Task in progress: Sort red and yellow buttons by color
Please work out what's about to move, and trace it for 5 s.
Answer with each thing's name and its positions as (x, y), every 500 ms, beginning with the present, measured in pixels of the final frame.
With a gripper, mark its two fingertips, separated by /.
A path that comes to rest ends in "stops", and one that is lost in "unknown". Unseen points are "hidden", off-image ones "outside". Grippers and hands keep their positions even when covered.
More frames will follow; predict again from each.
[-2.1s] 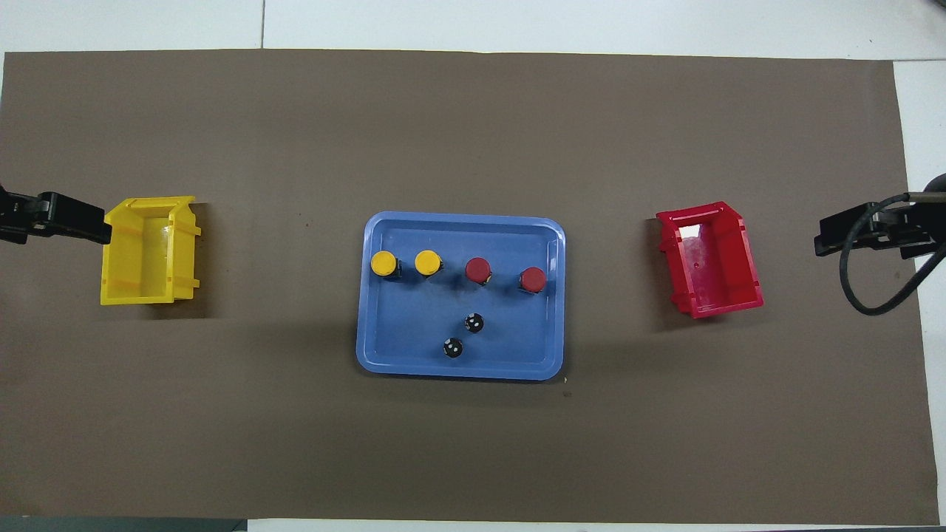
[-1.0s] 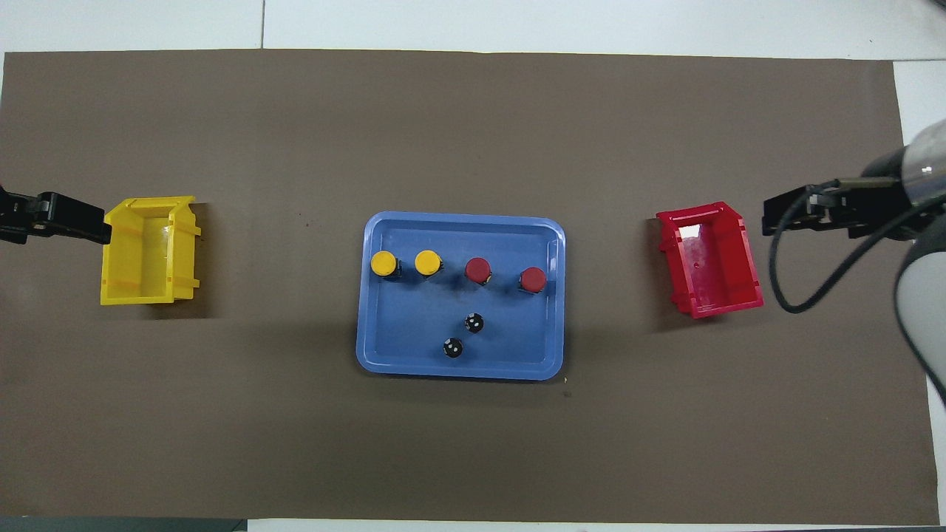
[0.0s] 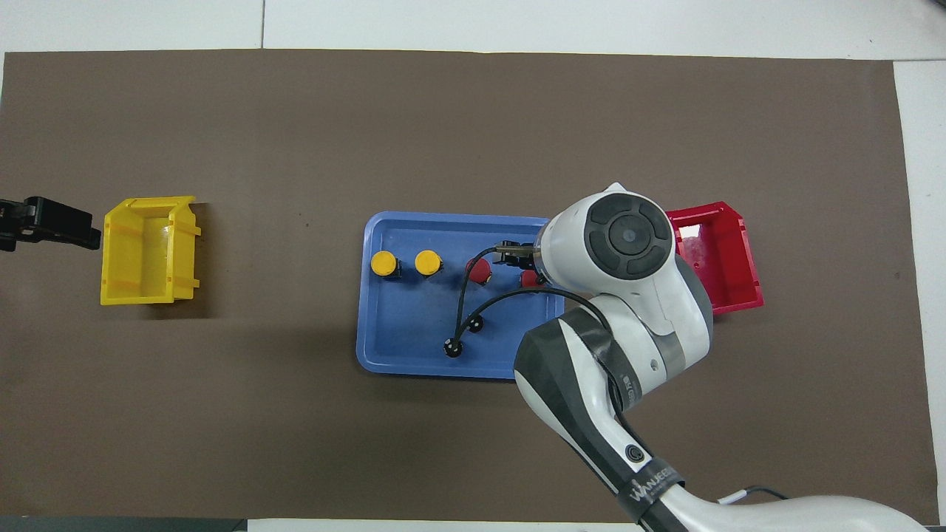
yellow button: (384, 265) (384, 265) (384, 265) (384, 265) (384, 265) (384, 265) (384, 265) (384, 265) (384, 265) (301, 262) (207, 258)
robot's left gripper: (90, 239)/(11, 242) (97, 257)/(20, 259) (100, 259)/(23, 261) (99, 259)/(22, 261) (99, 257)/(22, 260) (218, 226)/(146, 226) (374, 241)/(322, 243) (396, 253)/(350, 255) (395, 259)/(370, 262) (360, 245)/(333, 249) (148, 232)/(120, 232)
robot's right gripper: (572, 264)/(515, 258) (573, 276)/(521, 273) (568, 273)/(522, 272) (560, 277)/(518, 279) (550, 276)/(526, 277) (578, 249)/(552, 251) (735, 232)/(706, 237) (758, 237)/(731, 243) (734, 249)/(709, 256) (724, 265)/(701, 272) (730, 269)/(699, 278)

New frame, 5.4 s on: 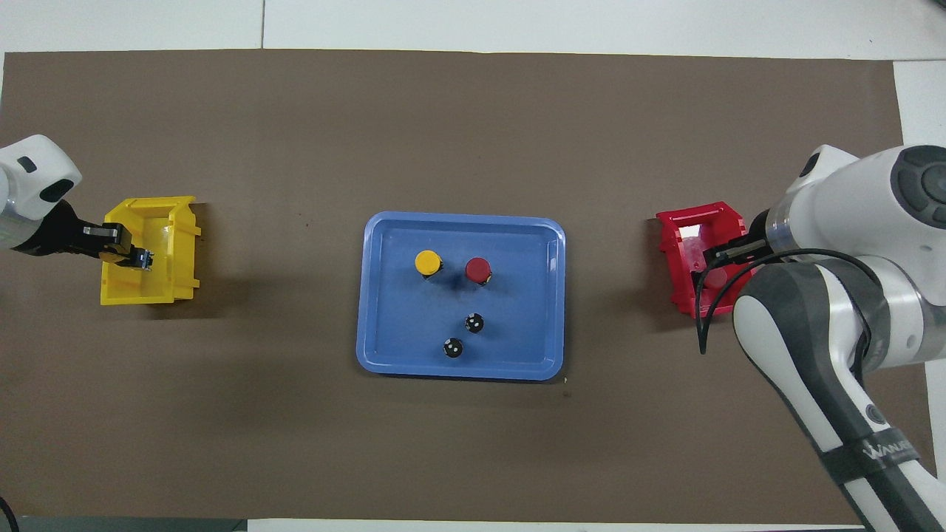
red button: (477, 270) (477, 270) (477, 270) hidden hidden hidden hidden (722, 213) (723, 224) (716, 238) (709, 239)
yellow button: (126, 256) (140, 268) (143, 269) (143, 269) (143, 269) (143, 269) hidden hidden (143, 269) stops
yellow button: (429, 263) (429, 263) (429, 263) (429, 263) (429, 263) (429, 263) (429, 263) (429, 263) (429, 263) (429, 263) (407, 255)
robot's left gripper: (124, 248)/(97, 248) (147, 265)/(122, 264) (155, 267)/(116, 266) (131, 255)/(85, 255) (164, 224)/(92, 224) (272, 216)/(204, 222) (329, 204)/(266, 213) (432, 232)/(377, 238) (448, 240)/(394, 245) (447, 249)/(397, 254) (435, 249)/(411, 253)
robot's right gripper: (754, 246)/(715, 257) (575, 229)/(533, 228) (501, 247)/(462, 244) (501, 255)/(463, 252) (496, 264)/(458, 263) (492, 265)/(468, 264) (606, 213)/(578, 214) (761, 196)/(733, 201) (732, 214)/(707, 219) (728, 233)/(705, 238) (726, 234)/(700, 241)

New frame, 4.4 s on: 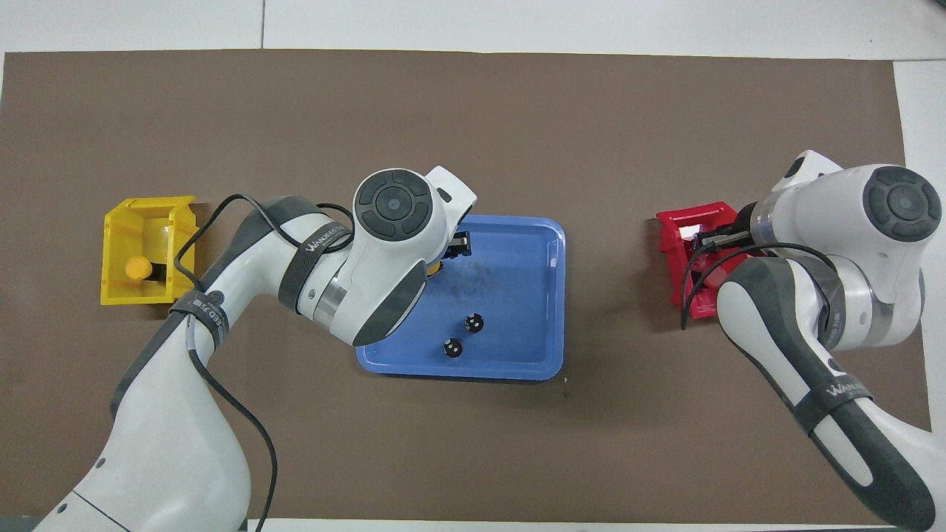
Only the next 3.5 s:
yellow button: (429, 263) (420, 260) (312, 219) (155, 208) (114, 213) (141, 223) stops
robot's left gripper: (448, 248)/(396, 253) (436, 252)/(413, 256) (323, 206)/(296, 212) (120, 196)/(91, 195) (114, 201)/(87, 199) (143, 216)/(118, 214) (154, 219)/(130, 217) (151, 220)/(121, 217)
robot's right gripper: (728, 232)/(705, 238) (725, 235)/(701, 241) (742, 227)/(704, 236) (810, 220)/(760, 232) (914, 246)/(833, 259) (921, 249)/(841, 260) stops

